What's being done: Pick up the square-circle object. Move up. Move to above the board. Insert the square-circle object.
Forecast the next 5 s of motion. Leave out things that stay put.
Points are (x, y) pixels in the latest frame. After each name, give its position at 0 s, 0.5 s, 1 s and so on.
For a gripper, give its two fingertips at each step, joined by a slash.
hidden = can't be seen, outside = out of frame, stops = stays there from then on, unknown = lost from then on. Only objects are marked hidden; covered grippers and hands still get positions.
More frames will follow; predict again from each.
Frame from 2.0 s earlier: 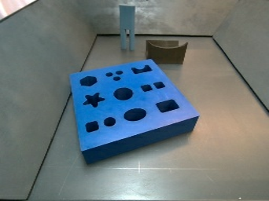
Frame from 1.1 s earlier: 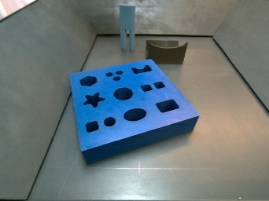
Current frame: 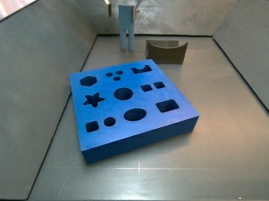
light blue two-pronged square-circle peg: (127, 26) (126, 26) (126, 26) (126, 25) (126, 19) (126, 7) (126, 0) hidden hidden (124, 0) (123, 0)
gripper: (134, 20)/(112, 18) (133, 17)/(120, 16) (132, 17)/(122, 16) (132, 17)/(122, 16) (133, 12)/(123, 11) outside outside outside outside outside outside

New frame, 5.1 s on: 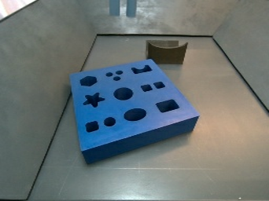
light blue two-pronged square-circle peg: (123, 0) (125, 0) (121, 0) (116, 6) (109, 35) (104, 54) (99, 74) (98, 79) (99, 84) (102, 90) (100, 98)
gripper: outside outside outside outside (123, 19)/(96, 18) (111, 42)/(81, 42) (116, 56)/(88, 57) (114, 59)/(87, 60) (114, 65)/(88, 66) (117, 72)/(93, 73) (110, 79)/(85, 81)

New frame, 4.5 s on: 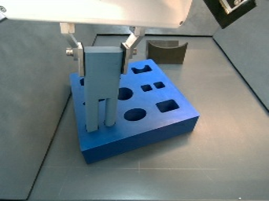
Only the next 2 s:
light blue two-pronged square-circle peg: (102, 90) (100, 98) (98, 106) (98, 112) (108, 108)
blue board with shaped holes: (127, 105) (128, 107) (128, 110) (130, 111) (137, 107)
gripper: (117, 72)/(93, 73) (110, 79)/(85, 81) (104, 91)/(80, 94) (113, 100)/(88, 103) (121, 96)/(98, 100)

